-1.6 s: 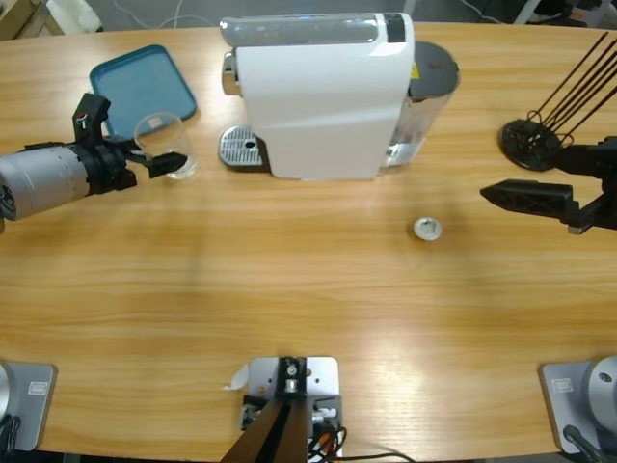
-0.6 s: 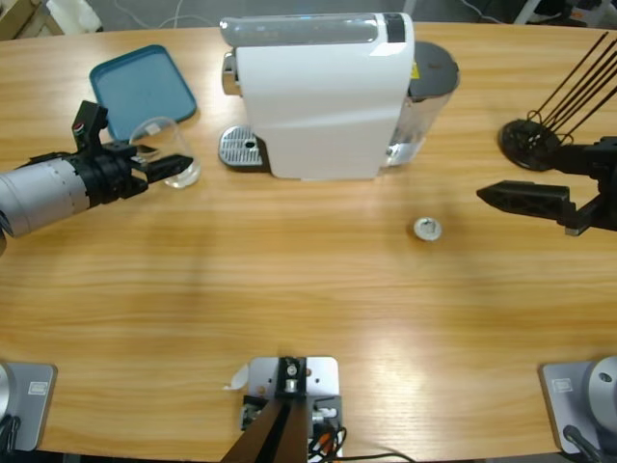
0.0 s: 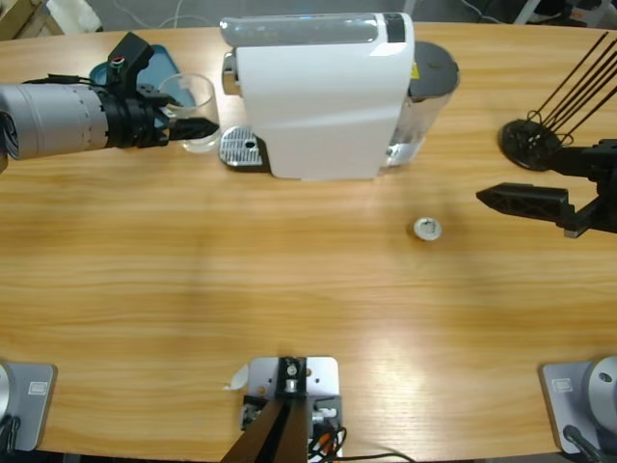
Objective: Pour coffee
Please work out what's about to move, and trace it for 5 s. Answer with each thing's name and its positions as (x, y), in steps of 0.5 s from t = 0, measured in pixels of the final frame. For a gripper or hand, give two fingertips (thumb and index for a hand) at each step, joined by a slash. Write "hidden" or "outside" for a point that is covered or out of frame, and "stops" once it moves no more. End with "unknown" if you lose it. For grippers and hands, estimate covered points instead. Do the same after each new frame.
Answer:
clear glass cup: (190, 113) (206, 120) (223, 127) (229, 129) stops
red coffee capsule with silver lid: (427, 229) (427, 228) (426, 228) hidden hidden hidden (547, 147) stops
human hand: outside outside (437, 231)/(413, 236) outside outside (603, 91)/(597, 87) (570, 127)/(561, 129) outside outside outside outside
robot's left gripper: (183, 107)/(195, 116) (204, 120)/(215, 129) (209, 115)/(247, 147) (204, 129)/(241, 160) (121, 135)/(161, 175) (5, 133)/(49, 175) outside/(45, 168) outside/(37, 162) outside/(38, 163) outside/(42, 165) (2, 126)/(48, 167)
robot's right gripper: (507, 195)/(563, 162) (507, 195)/(563, 162) (506, 196)/(562, 163) (505, 195)/(560, 162) (503, 197)/(557, 163) (566, 92)/(566, 92) outside outside outside (408, 5)/(408, 5) outside

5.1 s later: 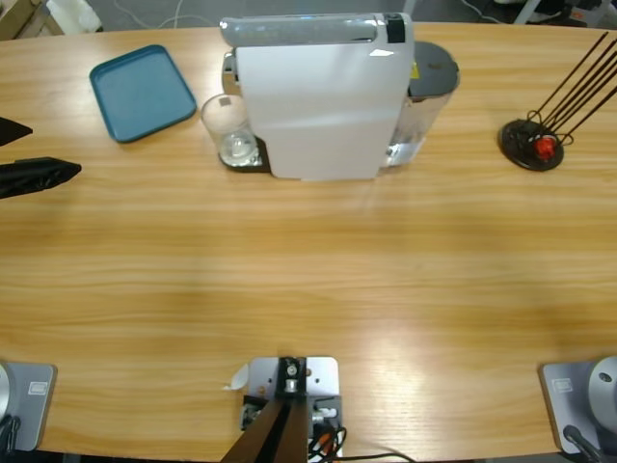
robot's left gripper: (2, 126)/(48, 167) (2, 126)/(48, 167) (2, 126)/(48, 167) (2, 126)/(49, 168) (13, 110)/(58, 152) (65, 122)/(105, 167) (73, 132)/(113, 178) (71, 137)/(110, 182) (53, 127)/(96, 171) stops
robot's right gripper: outside outside (412, 1)/(412, 1) (444, 41)/outside (459, 184)/(503, 123) (465, 251)/(499, 180) (466, 245)/(502, 174) (472, 240)/(509, 167) stops

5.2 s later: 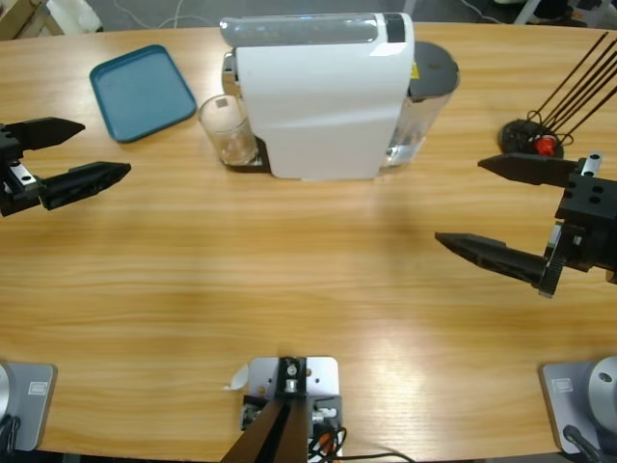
robot's left gripper: (60, 127)/(102, 170) (64, 128)/(107, 171) (69, 129)/(112, 171) (70, 129)/(112, 173) (72, 130)/(114, 175) (79, 131)/(121, 175) (86, 127)/(132, 177) (140, 114)/(184, 158) (172, 109)/(215, 144) (182, 115)/(219, 147) (196, 116)/(229, 147)

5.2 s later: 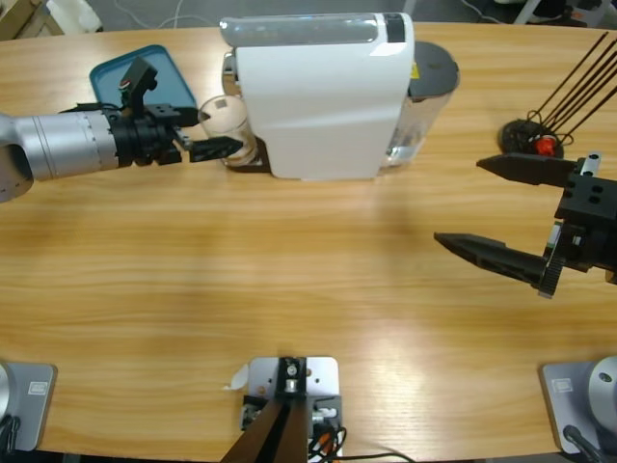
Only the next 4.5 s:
clear glass cup: (228, 130) (228, 130) (195, 111) (163, 92) (139, 83) (128, 90) (120, 95) stops
robot's left gripper: (198, 114)/(230, 144) (212, 109)/(240, 136) (221, 112)/(233, 123) (194, 107)/(209, 117) (96, 59)/(116, 63) (100, 76)/(120, 79) (97, 84)/(135, 88) (68, 57)/(112, 66) (3, 56)/(35, 82) (6, 127)/(24, 160)
robot's right gripper: (471, 240)/(508, 167) (470, 240)/(508, 168) (468, 239)/(506, 168) (468, 238)/(506, 166) (468, 238)/(506, 166) (468, 238)/(506, 166) (468, 238)/(506, 166) (468, 235)/(506, 167) (514, 204)/(560, 157) (490, 190)/(542, 148)

